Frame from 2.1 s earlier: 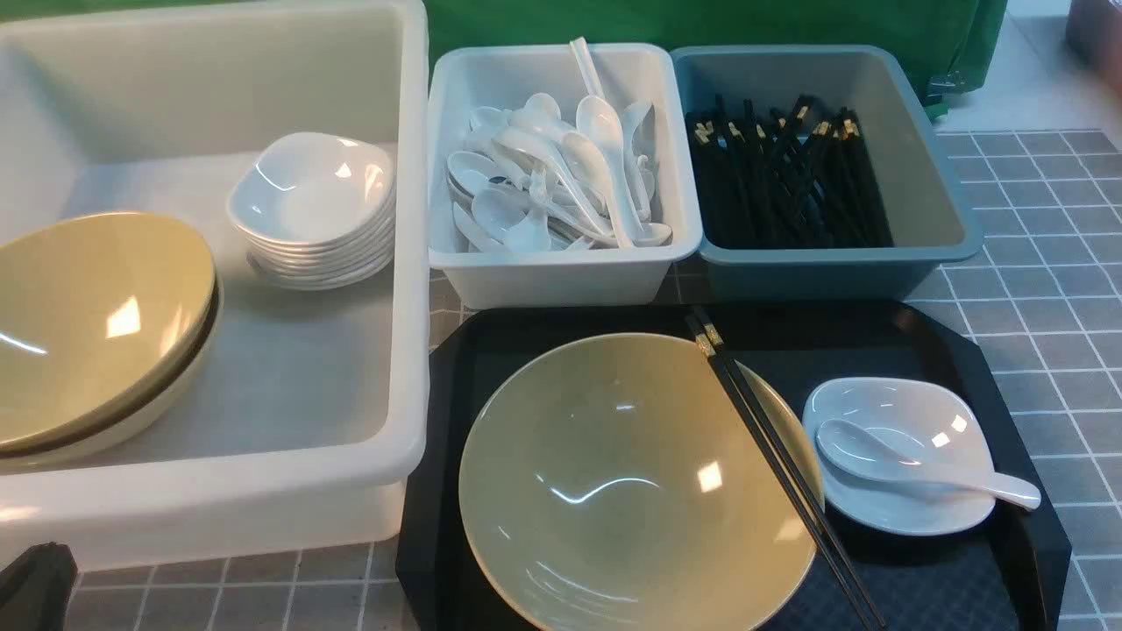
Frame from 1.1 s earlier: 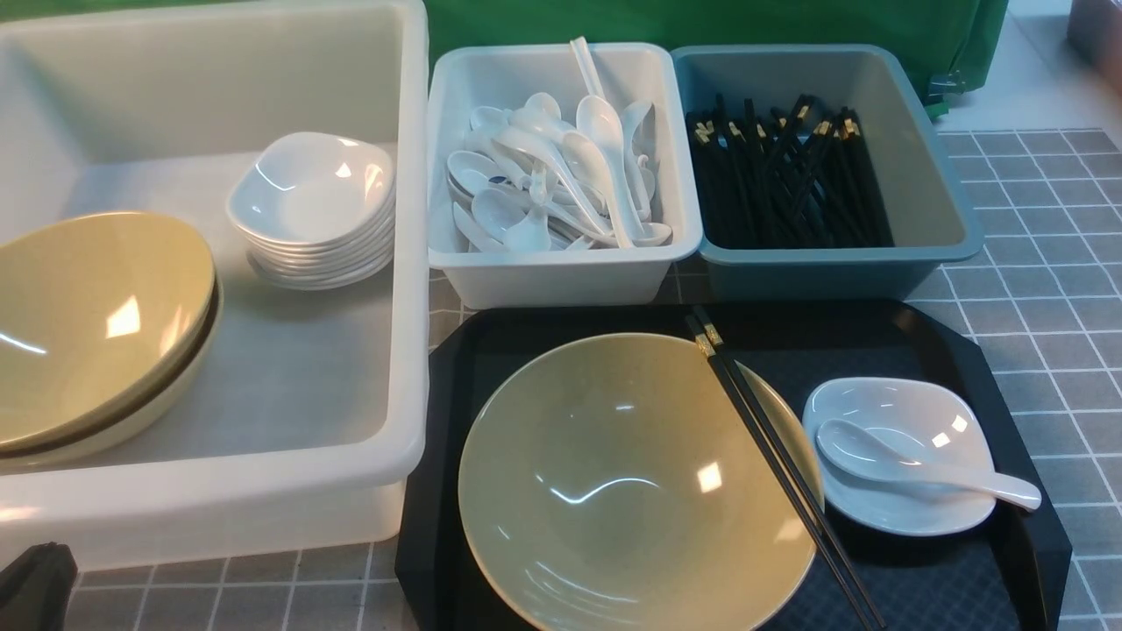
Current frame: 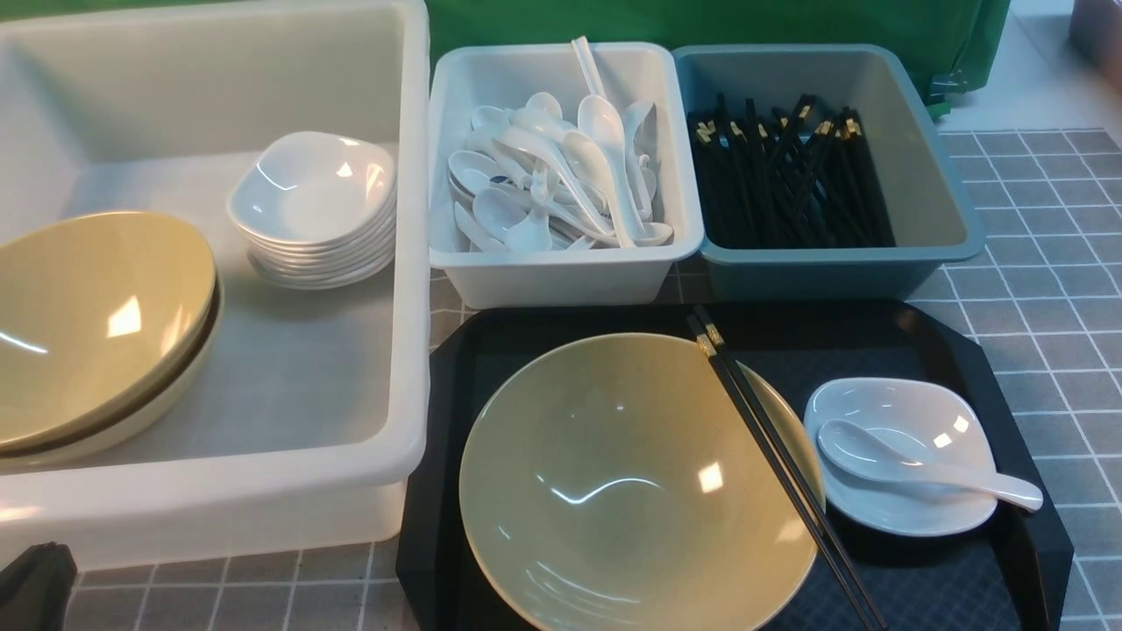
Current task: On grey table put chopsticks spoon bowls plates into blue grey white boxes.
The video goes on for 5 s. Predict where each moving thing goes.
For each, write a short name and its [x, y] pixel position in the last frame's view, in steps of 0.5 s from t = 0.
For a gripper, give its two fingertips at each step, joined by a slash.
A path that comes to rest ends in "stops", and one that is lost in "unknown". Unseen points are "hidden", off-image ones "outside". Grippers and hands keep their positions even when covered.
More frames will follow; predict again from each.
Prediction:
pair of black chopsticks: [789, 470] [789, 470] [789, 470] [789, 470] [789, 470] [789, 470] [783, 472] [778, 474] [783, 447] [832, 306] [881, 165]
robot's left gripper: [55, 567]/[55, 567] [68, 566]/[68, 566] [83, 527]/[83, 527] [75, 497]/[75, 497] [3, 363]/[3, 363] [95, 372]/[95, 372] [386, 358]/[386, 358] [398, 365]/[398, 365] [399, 357]/[399, 357] [417, 334]/[417, 334] [540, 165]/[540, 165]
robot's right gripper: outside outside outside outside outside [1092, 438]/[1096, 434] [823, 426]/[841, 408] [731, 467]/[788, 422] [726, 448]/[753, 430] [720, 391]/[737, 380] [798, 142]/[818, 131]

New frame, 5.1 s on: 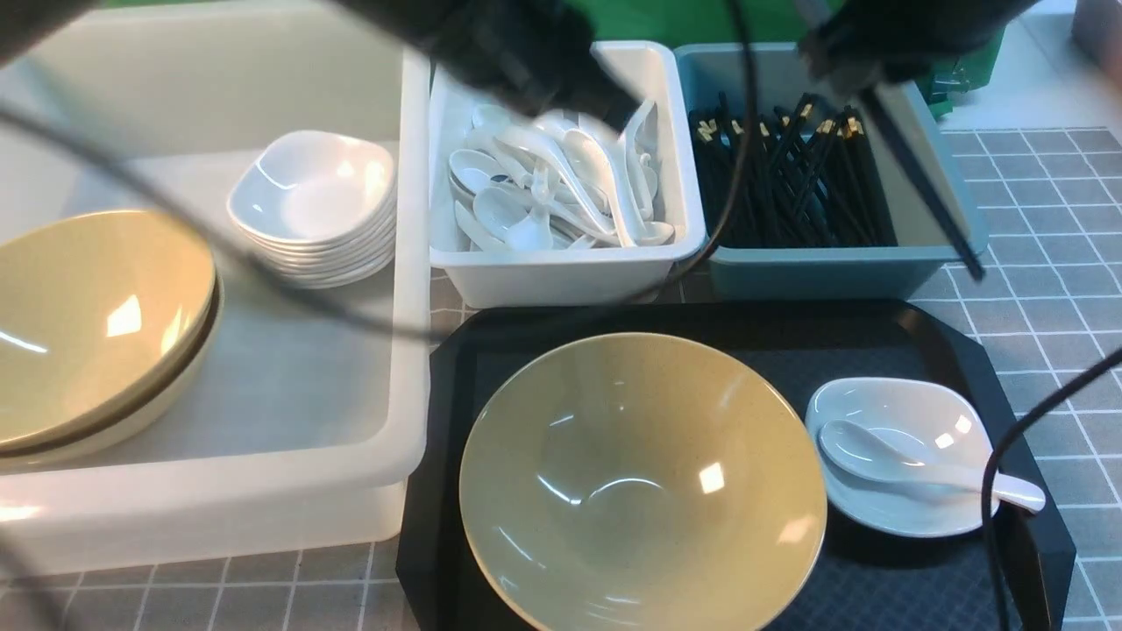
pair of black chopsticks: [891, 137] [876, 154] [861, 172] [847, 189] stops
white soup spoon: [927, 464] [927, 464] [927, 464] [927, 464] [927, 464] [927, 464] [927, 464] [926, 466] [960, 418] [869, 273] [685, 115]
robot's left gripper: [580, 104]/[580, 104] outside [555, 3]/[555, 3] [387, 144]/[387, 144] [403, 319]/[403, 319] [523, 337]/[523, 337] [677, 315]/[677, 315] [626, 333]/[626, 333] [432, 282]/[432, 282] [429, 250]/[429, 250] [397, 259]/[397, 259]
robot's right gripper: [830, 96]/[851, 87] [804, 21]/[822, 19] [797, 147]/[831, 146] [826, 98]/[885, 74] [882, 342]/[935, 301] [955, 465]/[990, 406] [936, 475]/[964, 416] [909, 506]/[927, 461] [925, 486]/[937, 459] [932, 283]/[956, 256] [634, 125]/[658, 102]

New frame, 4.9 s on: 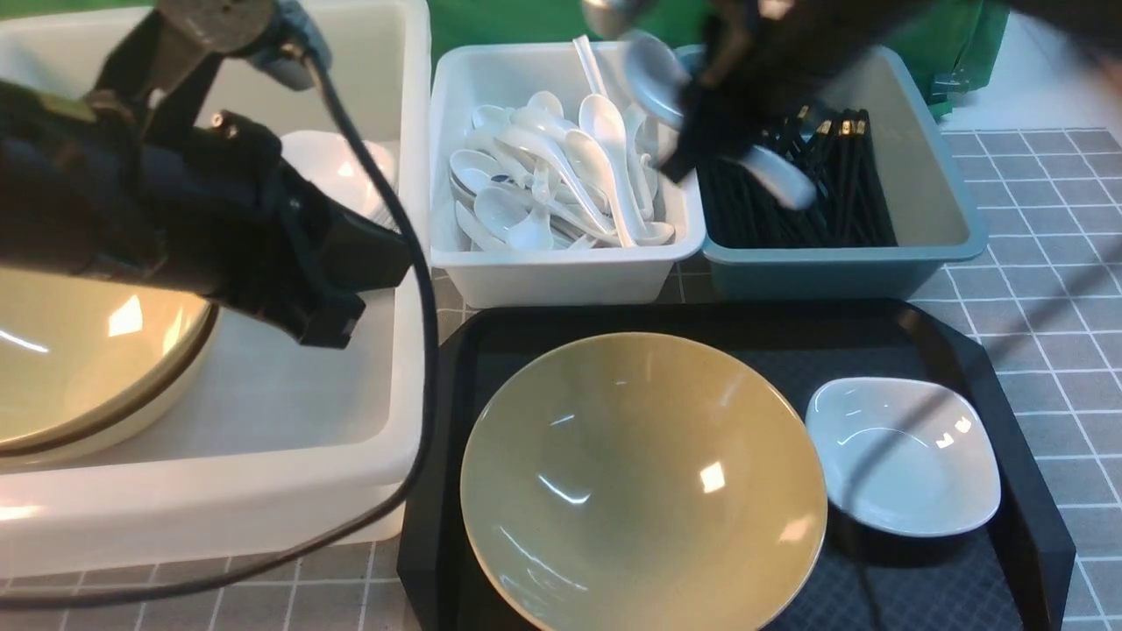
white soup spoon: [717, 123] [556, 82] [572, 151] stops
large beige bowl: [642, 485] [642, 485] [642, 485] [642, 485] [599, 467] [383, 375] [168, 283] [43, 258] [53, 317] stops
robot's left gripper: [402, 262]/[402, 262] [390, 250]/[390, 250] [436, 157]/[466, 177] [549, 300]/[589, 357] [578, 378]/[595, 400] [519, 112]/[521, 113] outside outside outside [31, 183]/[33, 184] [667, 332]/[668, 333]
robot's right gripper: [682, 151]/[705, 126] [539, 108]/[565, 94] [594, 48]/[670, 4] [750, 171]/[801, 126] [866, 298]/[910, 249] [814, 259]/[817, 255] [654, 206]/[656, 199] [647, 215]/[649, 208] [656, 216]/[659, 207] [747, 194]/[752, 186] outside

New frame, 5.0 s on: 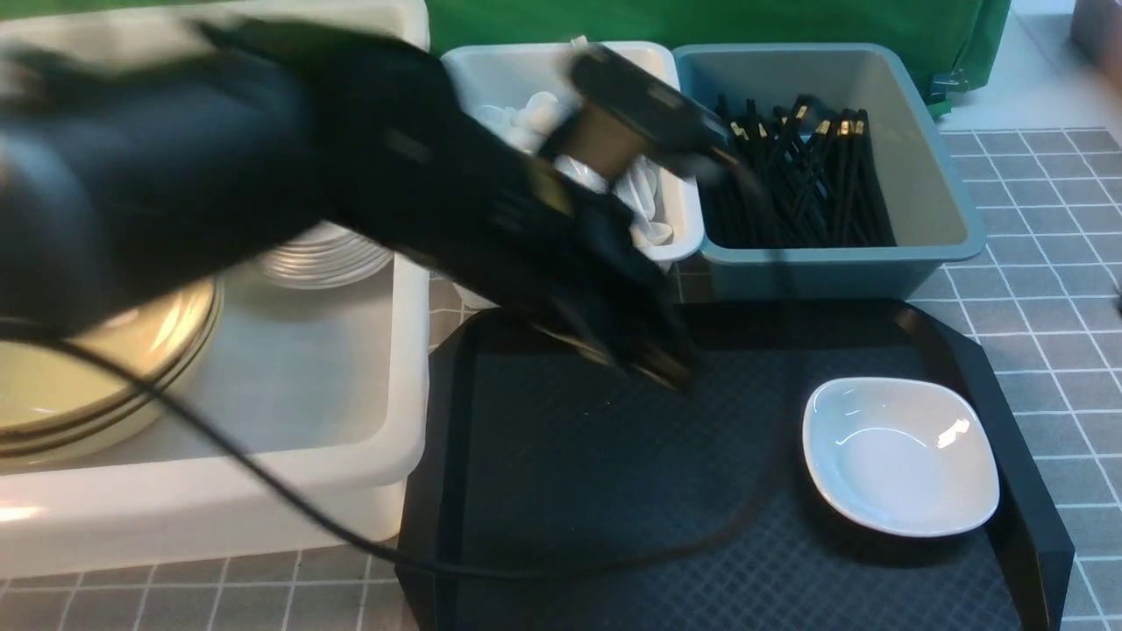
small white dish: [901, 456] [901, 456] [901, 456] [829, 317] [309, 33] [291, 142] [310, 175] stops
robot's left gripper: [667, 332]/[668, 333] [823, 356]/[872, 397] [801, 393]/[856, 435] [814, 240]/[816, 242] outside [235, 97]/[237, 97] [226, 121]/[266, 130] outside [54, 223]/[54, 223] outside outside
robot's right gripper: outside outside outside outside [757, 232]/[764, 221] [714, 244]/[721, 234] [715, 246]/[723, 236] [716, 243]/[724, 232] [808, 302]/[817, 288] [959, 293]/[970, 278] [954, 328]/[965, 310]

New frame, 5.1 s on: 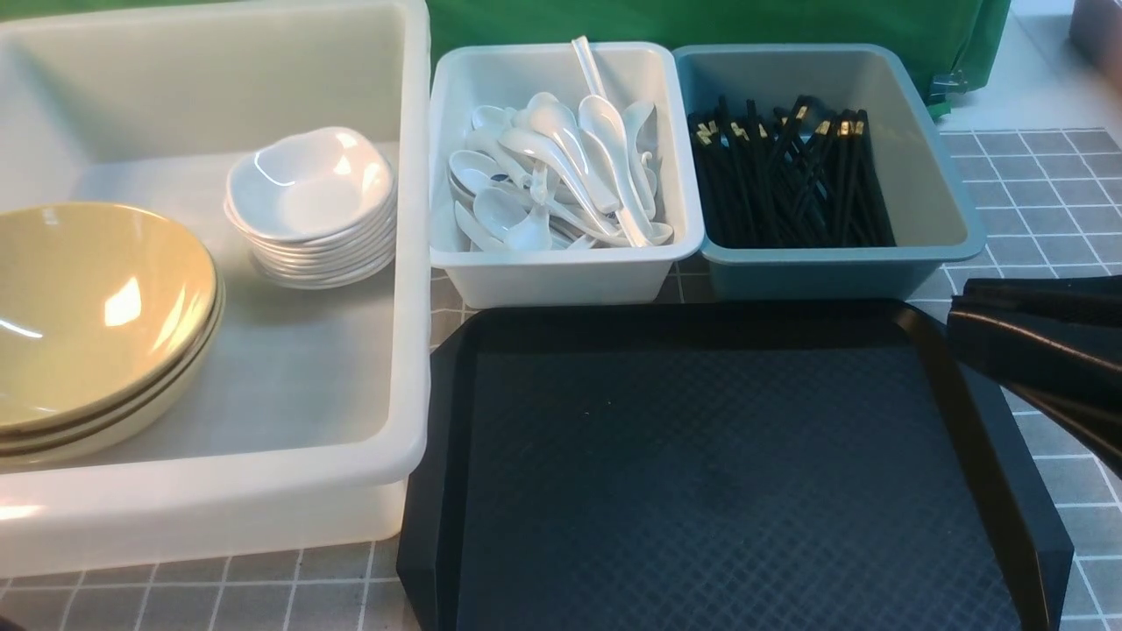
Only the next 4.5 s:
robot's left gripper: outside outside outside outside outside outside outside [42, 569]/[42, 569] stops
robot's right gripper: [954, 328]/[966, 310] [1054, 345]/[1059, 340] outside outside stops

